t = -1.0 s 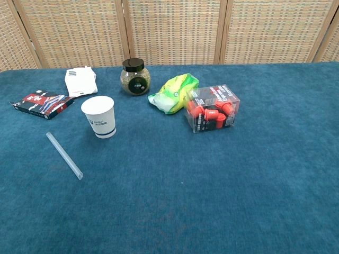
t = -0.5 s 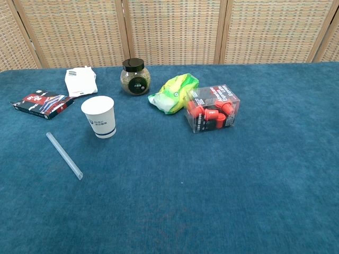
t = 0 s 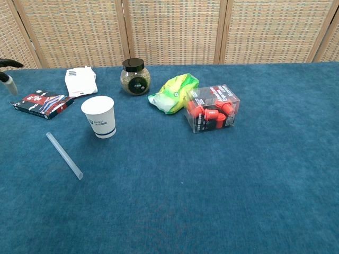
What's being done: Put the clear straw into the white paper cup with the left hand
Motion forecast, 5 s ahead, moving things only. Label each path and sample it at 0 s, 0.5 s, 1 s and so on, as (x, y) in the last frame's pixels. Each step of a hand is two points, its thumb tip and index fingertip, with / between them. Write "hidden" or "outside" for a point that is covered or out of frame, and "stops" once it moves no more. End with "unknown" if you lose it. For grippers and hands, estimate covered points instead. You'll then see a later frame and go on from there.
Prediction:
clear plastic straw: (65, 156) (65, 156) (65, 156) (65, 156) (61, 148) (44, 126) (23, 76) (57, 42) (80, 64) (88, 81) (94, 90)
five-fingered robot hand: (0, 107)/(15, 94) (33, 132)/(47, 119) (44, 138)/(52, 131) (49, 142)/(57, 136) (45, 136)/(49, 131) (27, 111)/(30, 106) (7, 52)/(8, 46) (42, 17)/(45, 12) (67, 32)/(70, 29) (78, 48)/(82, 45) (86, 59)/(91, 56)

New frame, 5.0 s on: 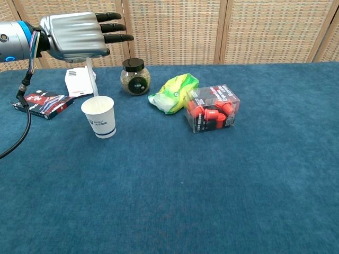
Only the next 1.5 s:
clear plastic straw: (94, 90) (102, 96) stops
five-fingered robot hand: (86, 59)/(91, 56) (88, 60)/(128, 48) (65, 62)/(106, 8) outside

